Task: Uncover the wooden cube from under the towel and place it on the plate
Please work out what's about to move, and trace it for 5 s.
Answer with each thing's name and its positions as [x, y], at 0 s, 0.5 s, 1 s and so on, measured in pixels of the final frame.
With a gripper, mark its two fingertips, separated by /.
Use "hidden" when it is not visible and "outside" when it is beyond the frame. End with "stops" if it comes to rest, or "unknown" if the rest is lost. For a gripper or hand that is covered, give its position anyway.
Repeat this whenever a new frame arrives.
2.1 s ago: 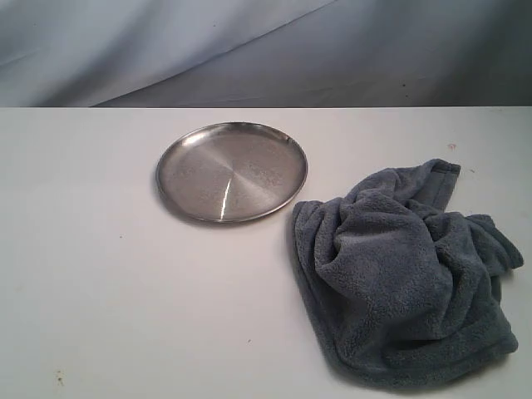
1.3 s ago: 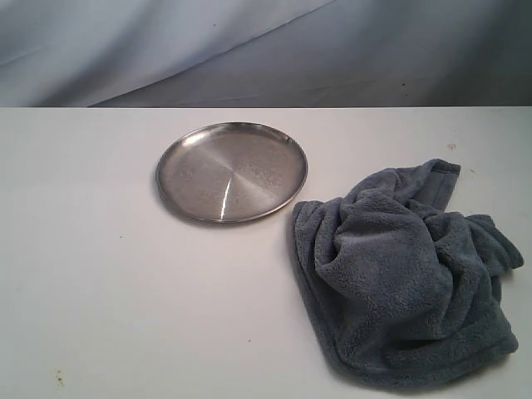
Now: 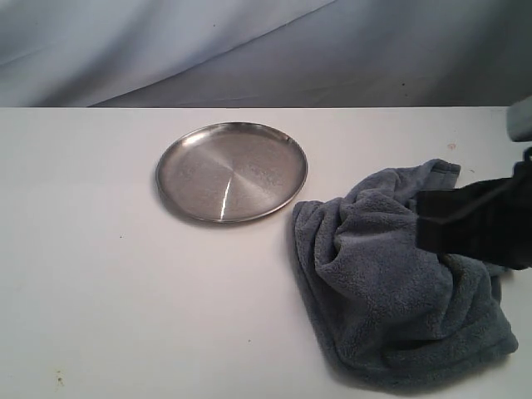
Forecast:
robot's right gripper: [427, 201]/[427, 201] [314, 204]/[314, 204] [276, 220]/[276, 220] [324, 221]/[324, 221] [383, 242]/[383, 242] [395, 226]/[395, 226] [413, 195]/[413, 195] [350, 161]/[350, 161] [261, 175]/[261, 175] [206, 247]/[206, 247] [276, 324]/[276, 324]

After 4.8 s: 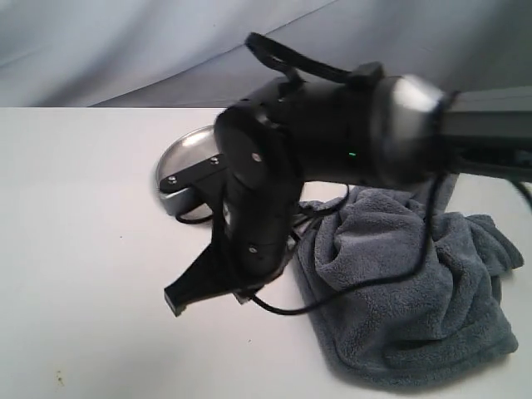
robot's right gripper: [236, 293]/[236, 293] [352, 341]/[352, 341] [468, 241]/[468, 241] [368, 166]/[368, 166] [274, 186]/[274, 186] [219, 279]/[219, 279] [300, 303]/[300, 303] [378, 309]/[378, 309] [415, 285]/[415, 285] [432, 258]/[451, 258] [391, 229]/[454, 240]

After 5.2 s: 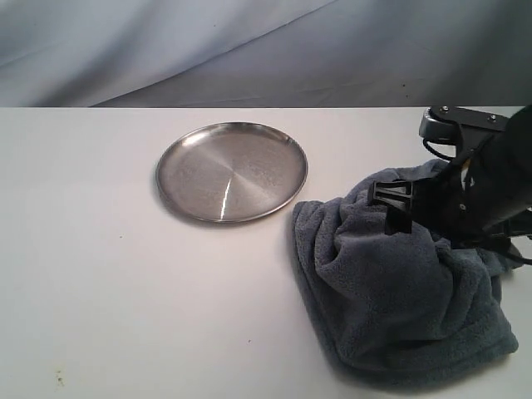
grey towel: [405, 276] [405, 276] [408, 277] [411, 279] [416, 272] [418, 246] [415, 211] [415, 206] [424, 207] [399, 184] [356, 178]
robot's right gripper: [388, 227]/[450, 240] [378, 232]/[431, 244] [403, 242]/[405, 243] [412, 230]/[414, 231] [424, 189]/[426, 189] [433, 151]/[435, 152] [434, 35]/[437, 36] [467, 30]/[470, 31] [447, 41]/[449, 41] [396, 14]/[398, 14] [293, 34]/[295, 34]

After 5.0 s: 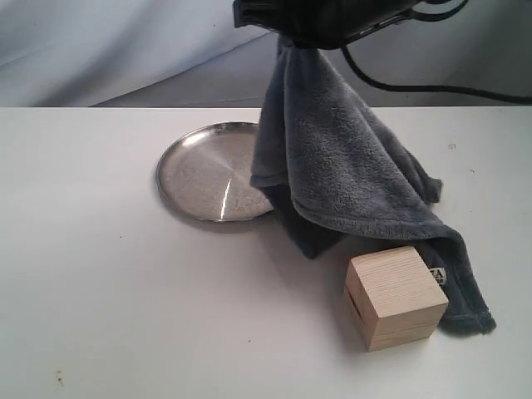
grey towel: [353, 178] [245, 214] [176, 293] [188, 307] [209, 308] [213, 313] [208, 310] stops
robot's right gripper: [285, 36]/[287, 36] [175, 87]/[178, 86] [23, 202]/[27, 201] [180, 180]/[183, 178] [244, 242]/[246, 241] [249, 282]/[251, 281] [232, 307]/[285, 279] [229, 271]/[290, 244] [271, 273]/[339, 242] [327, 241]/[396, 220] [378, 255]/[450, 241]

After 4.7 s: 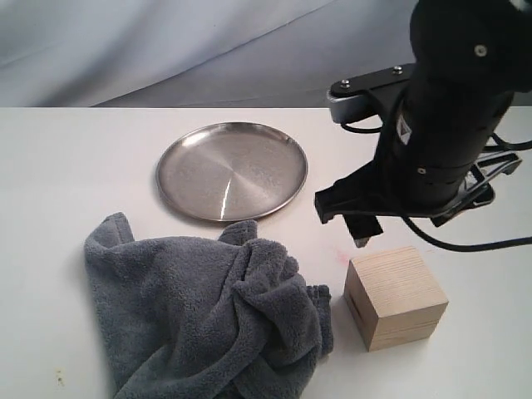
wooden cube: [396, 298] [396, 298] [396, 298] [396, 298] [396, 298] [395, 298] [393, 298] [393, 299] [395, 270] [366, 183] [324, 152]
robot's right gripper: [356, 239]/[427, 220] [373, 251]/[446, 238] [354, 238]/[438, 227] [352, 271]/[430, 256] [356, 288]/[430, 276] [351, 309]/[422, 297] [352, 308]/[417, 298] [352, 308]/[416, 297] [351, 280]/[418, 271] [314, 189]/[383, 186] [274, 142]/[338, 140]

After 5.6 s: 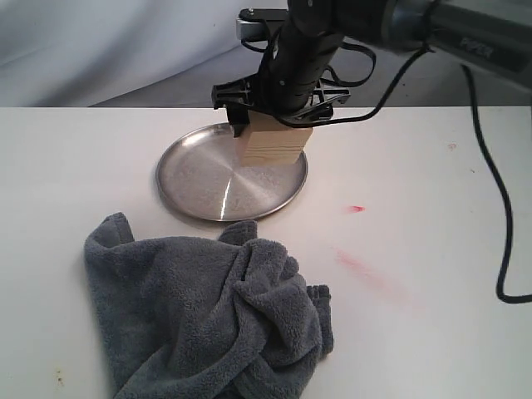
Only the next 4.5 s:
wooden cube: [274, 136] [251, 145] [247, 149] [243, 159] [241, 165] [240, 163] stops
robot's right gripper: [235, 131]/[291, 129] [219, 142]/[269, 140] [220, 143]/[268, 145] [213, 149]/[262, 151] [207, 146]/[264, 150] [213, 125]/[273, 132] [228, 123]/[228, 123] [258, 161]/[258, 161] [293, 172]/[293, 172] [324, 217]/[324, 217]

